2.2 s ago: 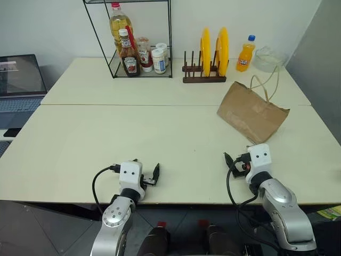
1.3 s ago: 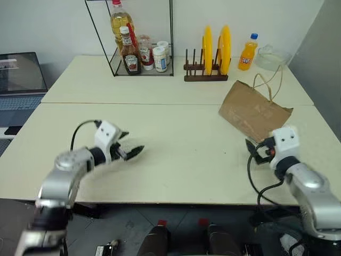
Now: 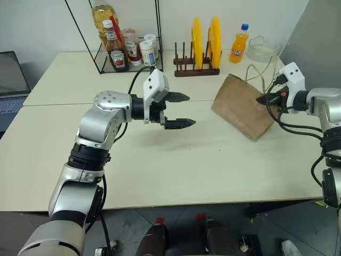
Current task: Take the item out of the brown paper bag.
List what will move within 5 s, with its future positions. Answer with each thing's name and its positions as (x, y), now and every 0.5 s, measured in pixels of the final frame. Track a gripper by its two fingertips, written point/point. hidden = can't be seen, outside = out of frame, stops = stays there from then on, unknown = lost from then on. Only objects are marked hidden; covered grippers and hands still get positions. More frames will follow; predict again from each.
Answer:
brown paper bag: (246, 107) (224, 102) (190, 103) (183, 111) (185, 110) (186, 112) (186, 113) (186, 110) (187, 110) (187, 114) (184, 126)
left gripper: (190, 98)/(196, 122) (176, 100)/(186, 122) (151, 110)/(166, 126) (140, 111)/(159, 124) (137, 86)/(157, 99) (142, 79)/(155, 94) (150, 106)/(153, 125) (151, 105)/(157, 123) (153, 75)/(171, 88) (159, 82)/(175, 96) (157, 102)/(165, 119)
right gripper: (256, 100)/(258, 98) (235, 95)/(237, 93) (200, 95)/(202, 92) (192, 109)/(199, 98) (196, 121)/(212, 108) (202, 128)/(223, 115) (216, 128)/(239, 118) (217, 133)/(240, 122) (202, 140)/(222, 125) (204, 139)/(225, 125) (206, 153)/(224, 136)

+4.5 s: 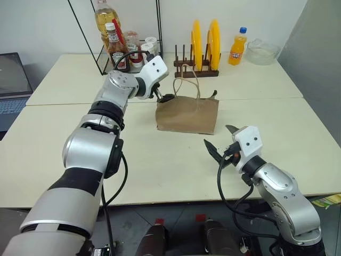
brown paper bag: (187, 114) (184, 126) (180, 139) (177, 149) (179, 149) (181, 148) (183, 143) (184, 138) (184, 136) (186, 133) (192, 130)
left gripper: (159, 82)/(175, 96) (157, 102)/(165, 119) (156, 122)/(155, 143) (155, 139)/(145, 164) (167, 153)/(161, 167) (180, 166)/(176, 170) (186, 143)/(184, 146) (189, 129)/(188, 132) (190, 126)/(189, 128) (189, 115)/(188, 117) (191, 98)/(190, 100)
right gripper: (204, 139)/(225, 125) (206, 153)/(224, 136) (208, 167)/(223, 146) (209, 178)/(221, 154) (206, 186)/(215, 159) (204, 194)/(209, 165) (199, 199)/(198, 173) (190, 193)/(185, 170) (176, 177)/(171, 163) (175, 176)/(174, 172) (181, 178)/(180, 175)

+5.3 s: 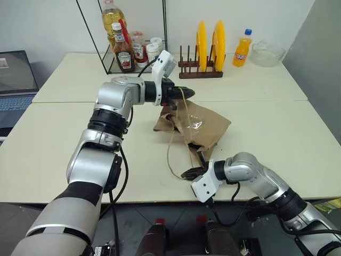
brown paper bag: (192, 130) (188, 128) (188, 128) (186, 129) (185, 128) (185, 127) (184, 127) (184, 127) (184, 127) (184, 126) (190, 127)
left gripper: (195, 92)/(194, 94) (199, 66)/(198, 68) (200, 66)/(199, 68) (200, 69)/(199, 72) (198, 69)/(197, 71) stops
right gripper: (182, 178)/(181, 175) (184, 179)/(183, 177) (184, 171)/(182, 168) (173, 143)/(172, 141) (144, 139)/(143, 136) (159, 141)/(159, 138) (159, 142)/(158, 139) (156, 141)/(156, 138) (153, 140)/(153, 137) (160, 135)/(160, 130) (184, 143)/(196, 127)

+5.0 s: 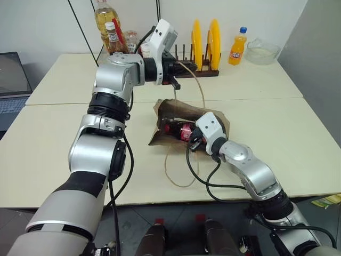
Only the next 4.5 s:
brown paper bag: (190, 127) (191, 131) (194, 135) (189, 130) (180, 125) (176, 129) (174, 127) (172, 126) stops
cola bottle with red label: (186, 132) (187, 134) (188, 137) (188, 133) (206, 114) (251, 76) (246, 126) (238, 130) (235, 132) (235, 135)
left gripper: (197, 66)/(197, 69) (198, 66)/(197, 69) (196, 70)/(196, 72) (195, 67)/(195, 70) (192, 66)/(192, 69) (191, 67)/(191, 70) (192, 67)/(192, 70) (180, 68)/(184, 74) (139, 76)/(156, 91) (92, 109)/(116, 117)
right gripper: (184, 143)/(196, 127) (185, 147)/(199, 129) (191, 149)/(201, 131) (190, 146)/(199, 129) (204, 130)/(215, 115) (244, 97)/(262, 87) (242, 133)/(254, 119) (229, 122)/(244, 105) (227, 123)/(243, 106) (226, 132)/(249, 123)

